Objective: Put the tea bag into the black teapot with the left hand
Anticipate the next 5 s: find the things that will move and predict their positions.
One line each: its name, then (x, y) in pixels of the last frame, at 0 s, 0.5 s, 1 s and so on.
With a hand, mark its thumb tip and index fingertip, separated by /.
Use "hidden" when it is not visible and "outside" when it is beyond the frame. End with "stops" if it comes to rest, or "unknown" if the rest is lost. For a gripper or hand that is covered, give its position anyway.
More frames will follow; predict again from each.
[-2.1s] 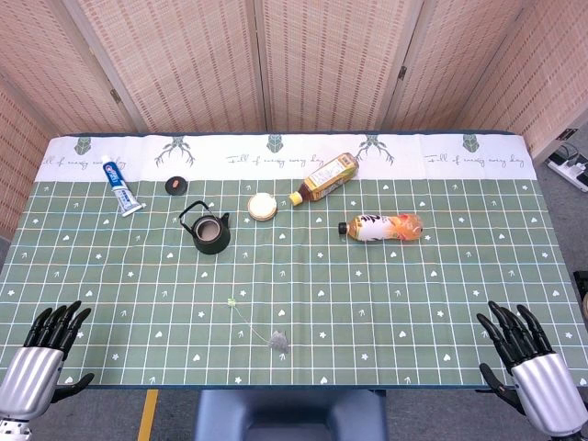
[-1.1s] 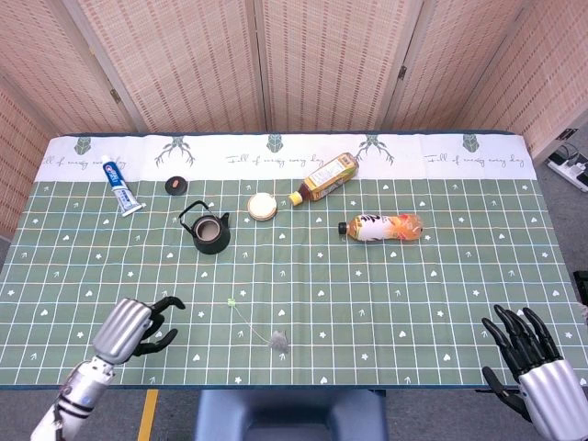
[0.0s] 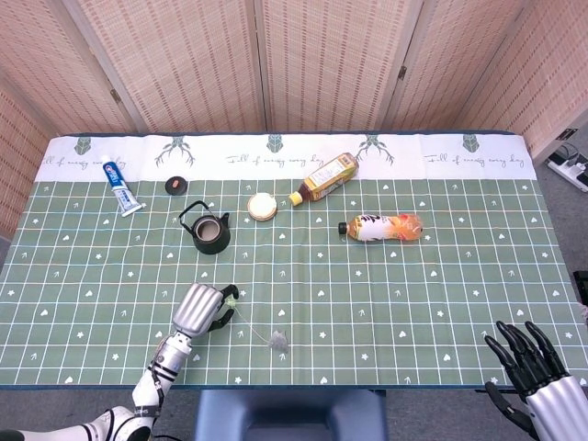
tea bag with string and tag: (278, 342) (278, 342) (278, 342) (278, 342) (278, 342) (278, 340) (261, 306) (243, 255) (238, 239) (218, 213) (222, 221)
left robot hand: (232, 311)/(237, 297) (233, 311)/(237, 300) (231, 308)/(232, 300) (231, 306)/(232, 300) (231, 304)/(232, 298) (230, 296)/(232, 291) (229, 274)/(231, 268) (224, 234)/(225, 227) (211, 211)/(212, 205) (199, 211)/(200, 204) (185, 202)/(185, 196)
right robot hand: (488, 383)/(486, 337) (488, 384)/(486, 338) (487, 385)/(485, 339) (485, 385)/(483, 339) (484, 384)/(481, 338) (483, 384)/(480, 337) (482, 382)/(479, 335) (484, 374)/(482, 325) (486, 365)/(485, 315) (484, 363)/(484, 314) (481, 364)/(478, 314)

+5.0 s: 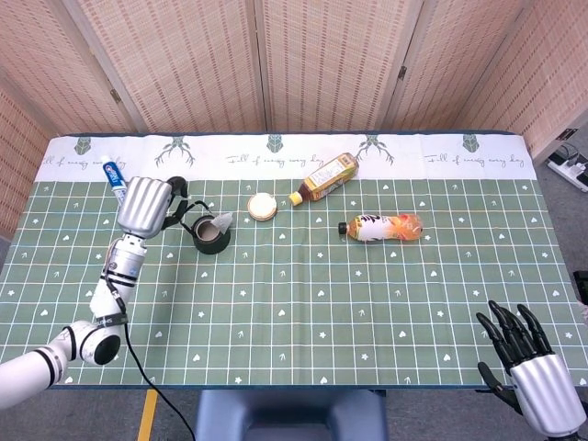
tea bag with string and tag: (222, 221) (170, 225) (185, 206) (198, 219) (216, 239) (204, 225) (208, 230) stops
left robot hand: (185, 202)/(185, 196) (174, 196)/(174, 189) (179, 195)/(180, 188) (182, 197)/(183, 191) (182, 201)/(183, 195) (185, 207)/(186, 200) (189, 231)/(190, 224) (201, 290)/(203, 284) (199, 277)/(207, 256) (198, 287)/(204, 241) (198, 281)/(209, 233)
right robot hand: (481, 364)/(478, 314) (476, 361)/(472, 311) (477, 360)/(472, 310) (476, 360)/(472, 311) (477, 362)/(472, 312) (477, 361)/(472, 313) (474, 366)/(468, 317) (470, 379)/(462, 333) (471, 376)/(463, 331) (469, 377)/(460, 331) (471, 372)/(464, 324)

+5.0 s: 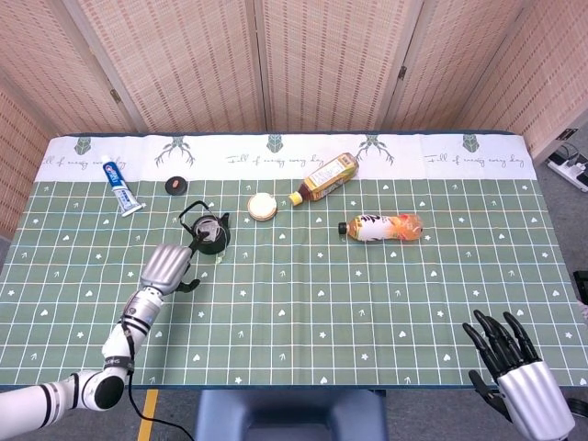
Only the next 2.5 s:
left robot hand: (198, 281)/(209, 233) (208, 269)/(217, 227) (202, 270)/(213, 230) (203, 273)/(213, 234) (204, 269)/(211, 230) (205, 261)/(209, 221)

